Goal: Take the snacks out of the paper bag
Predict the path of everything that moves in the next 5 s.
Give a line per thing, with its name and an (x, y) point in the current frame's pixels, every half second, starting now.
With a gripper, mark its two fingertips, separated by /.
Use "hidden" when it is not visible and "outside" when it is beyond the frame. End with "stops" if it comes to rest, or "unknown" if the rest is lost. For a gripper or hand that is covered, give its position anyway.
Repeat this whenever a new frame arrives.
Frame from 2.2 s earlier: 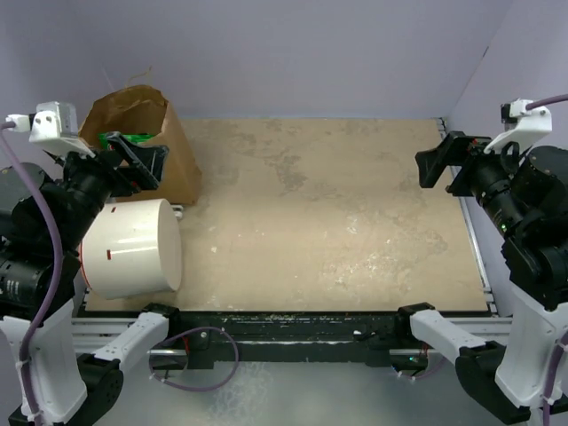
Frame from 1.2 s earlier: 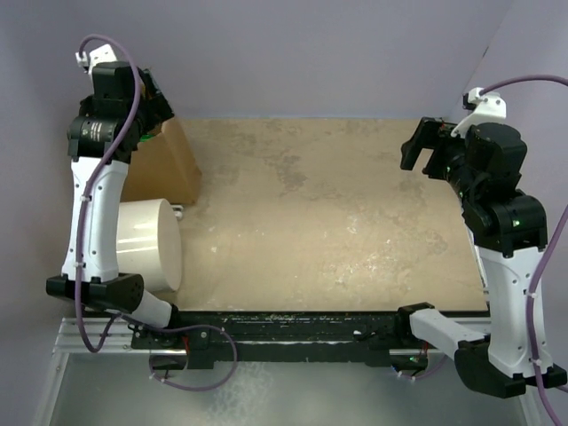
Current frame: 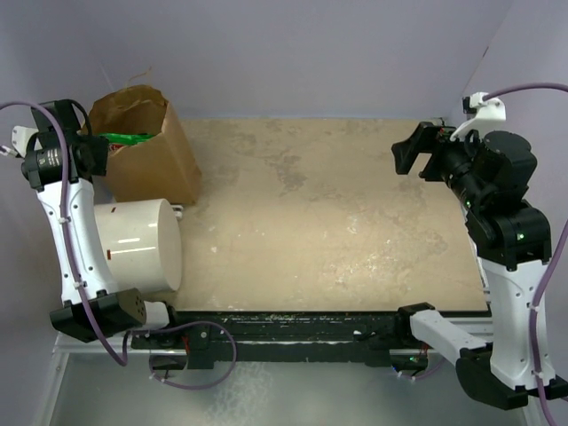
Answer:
brown paper bag: (146, 147) (146, 147) (155, 149) (189, 162) (227, 172) (243, 173) (246, 174) (246, 175) (246, 175) (246, 175) (251, 174)
small white stapler: (165, 212) (165, 212) (169, 216) (201, 228) (233, 237) (235, 240) stops
green Chuba cassava chips bag: (133, 151) (133, 151) (149, 146) hidden (228, 169) (247, 172) (242, 186) stops
robot's left gripper: (104, 159)/(105, 148) (129, 139)/(129, 139) (174, 115)/(174, 115) (248, 120)/(248, 120) (300, 145)/(300, 145) (280, 181)/(280, 181) (235, 222)/(235, 222) (202, 230)/(210, 224) (221, 204)/(246, 194) (226, 199)/(252, 190) (234, 193)/(246, 188)
robot's right gripper: (395, 144)/(434, 145) (397, 149)/(437, 148) (396, 153)/(436, 152) (399, 158)/(439, 157) (400, 168)/(439, 167) (392, 160)/(428, 163) (366, 153)/(398, 156) (314, 134)/(343, 135) (262, 100)/(286, 101) (247, 105)/(253, 106) (261, 102)/(261, 102)

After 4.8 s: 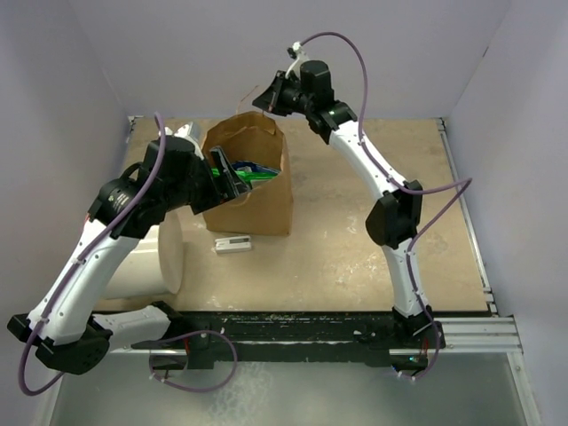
brown paper bag: (246, 175) (262, 171) (285, 189) (272, 202) (246, 212) (238, 217) (247, 217) (247, 217) (247, 217) (255, 201) (257, 163)
small white stapler: (233, 244) (233, 244) (233, 244) (225, 247) (212, 252) (202, 256) stops
green Chuba cassava chips bag: (240, 188) (248, 185) (268, 201) (255, 211) (231, 219) (224, 219) (233, 216) (233, 216) (233, 216) (245, 195) (253, 159)
blue Kettle chips bag: (245, 173) (251, 171) (277, 190) (268, 203) (245, 215) (240, 216) (250, 216) (250, 216) (250, 216) (262, 199) (269, 164)
dark blue snack packet: (259, 173) (269, 169) (293, 184) (285, 199) (263, 213) (257, 218) (265, 218) (265, 218) (265, 218) (275, 204) (283, 170)
red snack packet: hidden (270, 185) (291, 205) (279, 217) (254, 230) (244, 234) (251, 232) (251, 232) (251, 232) hidden (269, 178)
blue snack packet with white label: hidden (277, 168) (301, 184) (292, 199) (270, 213) (265, 220) (272, 221) (272, 221) (272, 221) (281, 207) (289, 173)
robot's left gripper: (227, 198)/(249, 188) (242, 186)/(242, 186) (250, 186)/(250, 186) (229, 184)/(229, 184) (204, 186)/(204, 186) (188, 181)/(190, 181) (172, 195)/(194, 183) (193, 197)/(199, 193) (201, 185)/(201, 185) (220, 151)/(220, 151) (200, 113)/(200, 113)
robot's right gripper: (255, 102)/(255, 102) (280, 107)/(280, 107) (308, 129)/(308, 129) (314, 157)/(314, 157) (273, 174)/(273, 174) (262, 178)/(271, 178) (280, 174)/(308, 171) (292, 165)/(318, 171) (294, 171)/(310, 177) (313, 161)/(313, 161) (302, 139)/(302, 139)

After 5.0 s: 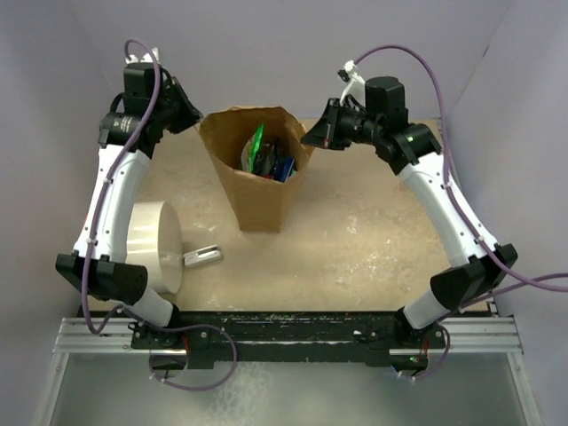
brown paper bag: (257, 163) (220, 153) (246, 178) (253, 188) (253, 199) (250, 208) (249, 206) (249, 203) (248, 202) (248, 204) (248, 210)
green Chuba cassava chips bag: (253, 159) (221, 148) (252, 172) (259, 185) (261, 196) (256, 202) (254, 200) (250, 196) (249, 195) (252, 194) (277, 205)
blue Kettle chips bag: (269, 164) (231, 160) (251, 189) hidden hidden hidden hidden hidden hidden hidden (250, 195)
dark blue snack packet: (283, 170) (239, 169) (254, 194) hidden hidden hidden hidden hidden hidden hidden (254, 212)
red snack packet: (269, 178) hidden hidden hidden hidden hidden hidden hidden hidden hidden (235, 211)
blue snack packet with white label: (289, 173) (243, 173) (254, 199) hidden hidden hidden hidden hidden hidden hidden hidden
robot's left gripper: (201, 113)/(201, 113) (202, 78)/(202, 78) (263, 118)/(263, 118) (262, 151)/(262, 151) (255, 167)/(255, 167) (256, 162)/(256, 162) (252, 158)/(252, 158) (250, 157)/(250, 157) stops
robot's right gripper: (303, 139)/(303, 139) (263, 155)/(263, 155) (288, 211)/(288, 211) (306, 229)/(310, 228) (317, 204)/(333, 195) (294, 222)/(295, 199) (274, 220)/(267, 201) (259, 206)/(254, 193) (251, 196)/(249, 187) (250, 190)/(250, 190) (280, 189)/(280, 189)

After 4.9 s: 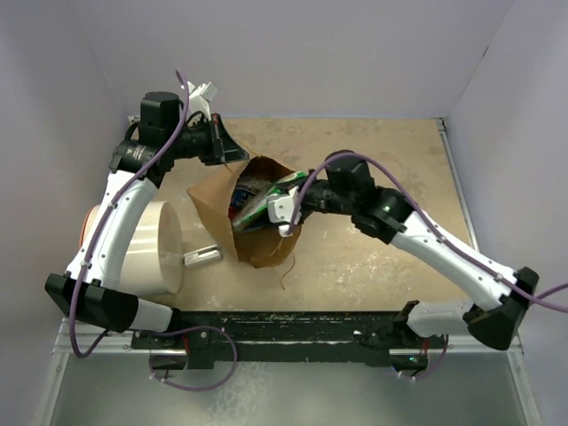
green Chuba cassava chips bag: (269, 201) (328, 235) (346, 271) (320, 254) (337, 274) (342, 243) (342, 222) stops
robot's left gripper: (249, 154)/(249, 154) (247, 147)/(247, 147) (245, 150)/(245, 150) (243, 151)/(243, 151) (240, 149)/(240, 149) (239, 148)/(239, 148) (244, 152)/(244, 152) stops
robot's right gripper: (275, 187)/(275, 187) (339, 204)/(339, 204) (348, 234)/(348, 234) (342, 241)/(342, 241) (350, 251)/(350, 251) (356, 221)/(356, 221) (349, 193)/(352, 188) (351, 179)/(364, 165) (324, 213)/(332, 193) (278, 243)/(279, 220) (257, 213)/(263, 194)

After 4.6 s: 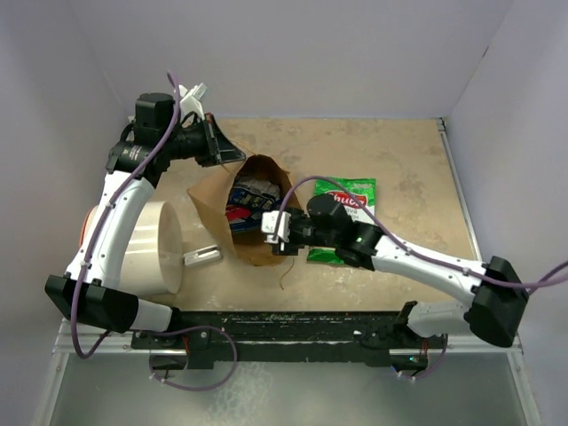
blue Kettle chips bag: (253, 197) (252, 198) (251, 198) (251, 199) (255, 204) (277, 203) (320, 185) (341, 165) (332, 180) (336, 202) (342, 209)
robot's right gripper: (269, 241)/(271, 219) (254, 211)/(260, 193) (252, 205)/(256, 193) (252, 199)/(252, 199) (262, 204)/(262, 204) (301, 202)/(301, 202) (356, 180)/(356, 180) (350, 168)/(350, 168) (332, 180)/(332, 180) (343, 207)/(343, 207) (352, 214)/(352, 214)

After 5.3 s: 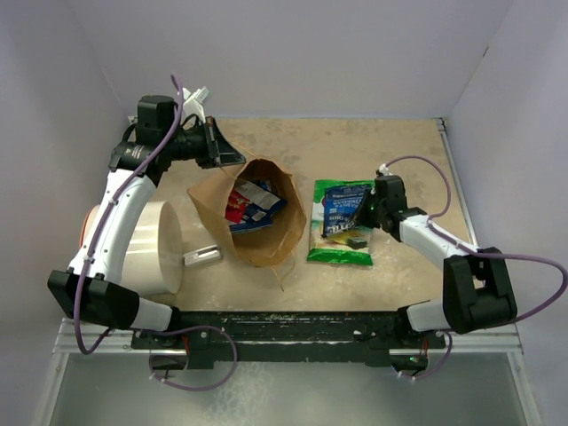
dark blue snack packet: (258, 208) (258, 208) (258, 208) (257, 208) (256, 208) (256, 208) (256, 206) (256, 207) (256, 208) (276, 201) (322, 182)
red snack packet: (236, 206) (236, 206) (236, 206) (236, 206) (236, 206) (235, 205) (235, 203) (235, 203) (235, 200) (239, 193) (241, 191)
robot's right gripper: (350, 217)/(350, 217) (349, 221)/(356, 223) (353, 203)/(376, 204) (280, 243)/(281, 215) (265, 236)/(256, 216) (263, 220)/(259, 211) (260, 211)/(257, 201) (258, 199)/(258, 199) (268, 198)/(268, 198) (302, 194)/(302, 194) (366, 174)/(366, 174)

